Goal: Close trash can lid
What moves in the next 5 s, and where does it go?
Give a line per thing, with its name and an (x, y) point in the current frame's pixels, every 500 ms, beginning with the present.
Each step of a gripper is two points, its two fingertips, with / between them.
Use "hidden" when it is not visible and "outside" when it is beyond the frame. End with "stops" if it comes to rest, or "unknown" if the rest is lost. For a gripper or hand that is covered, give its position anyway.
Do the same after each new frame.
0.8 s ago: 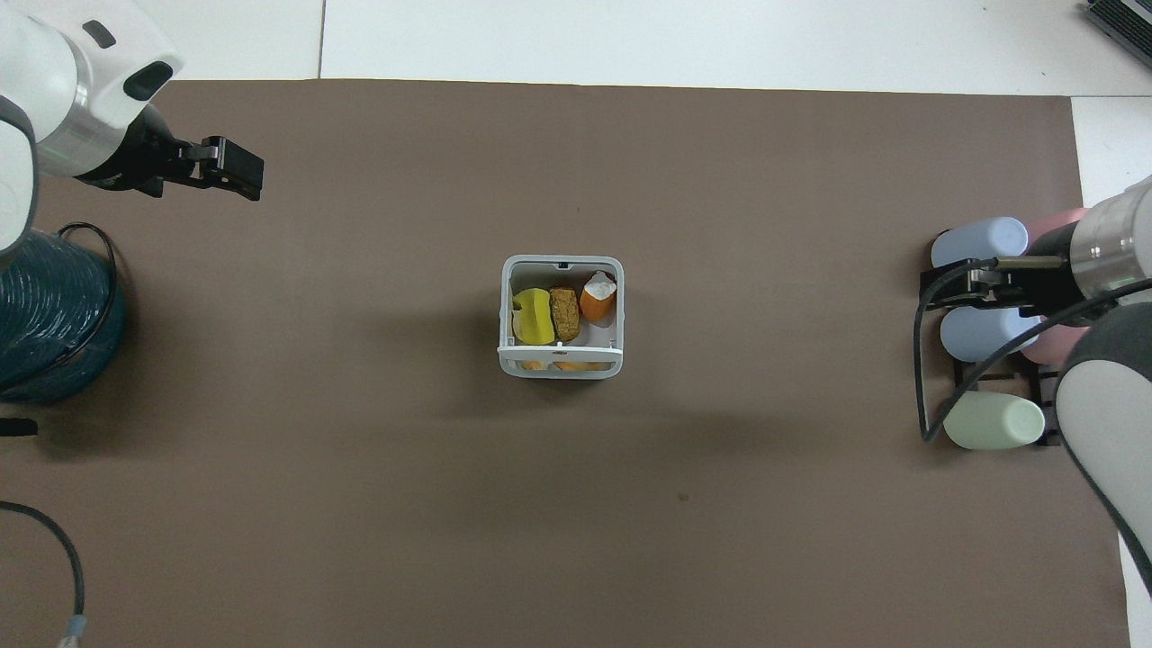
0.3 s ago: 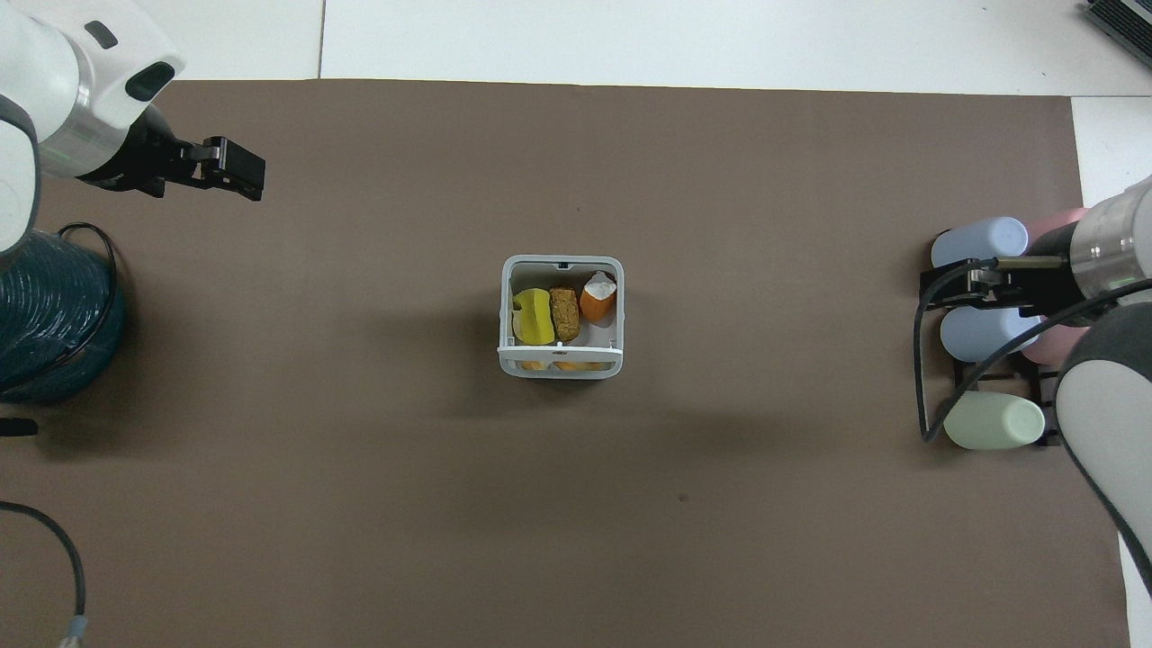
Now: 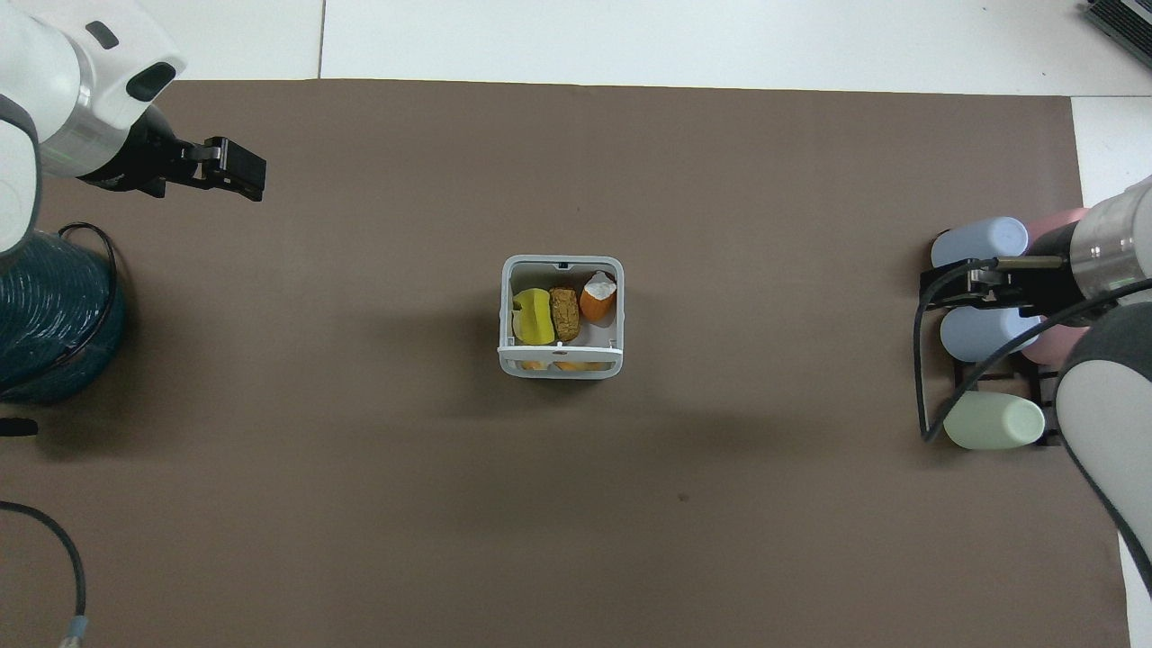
white trash can lid: (560, 355) (560, 355) (560, 355) (560, 355) (560, 355) (561, 334) (562, 321) stops
robot's left gripper: (300, 210)/(211, 204) (435, 289)/(362, 288) (501, 355)/(467, 357) (533, 390)/(514, 391) (557, 353)/(539, 356) (573, 313)/(560, 316) (571, 288)/(562, 290) (565, 273)/(557, 275) (568, 263)/(559, 265) (555, 256)/(546, 259) (441, 234)/(430, 236)

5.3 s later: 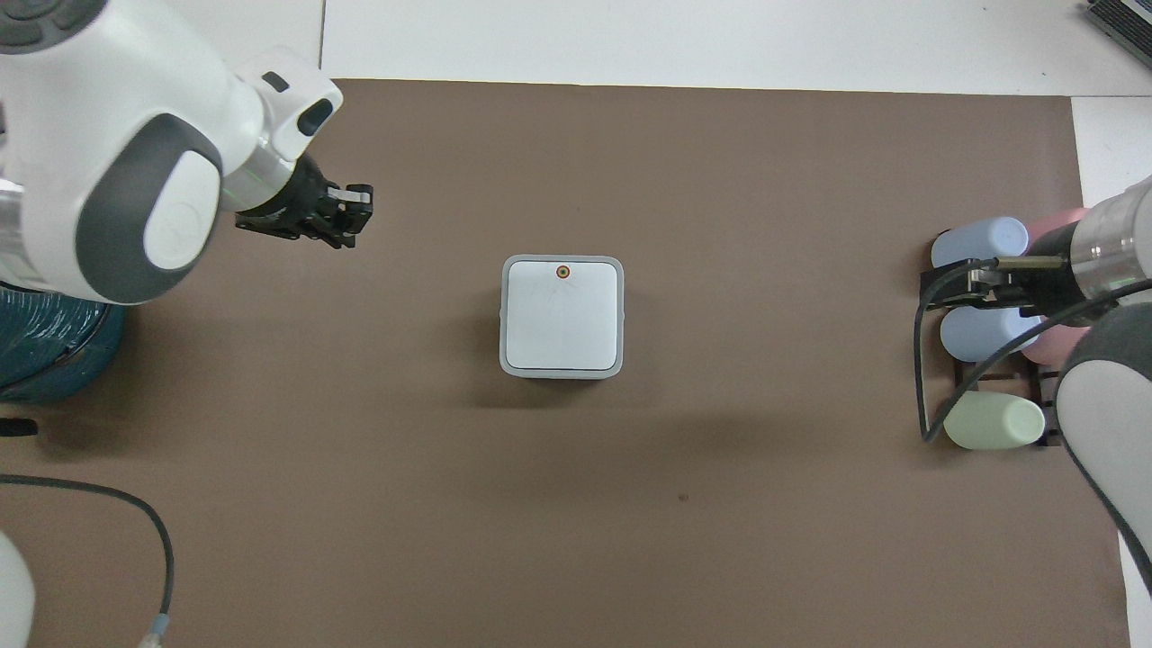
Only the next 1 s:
robot's left gripper: (349, 236)/(338, 237) (192, 247)/(174, 246) (195, 244)/(111, 239)

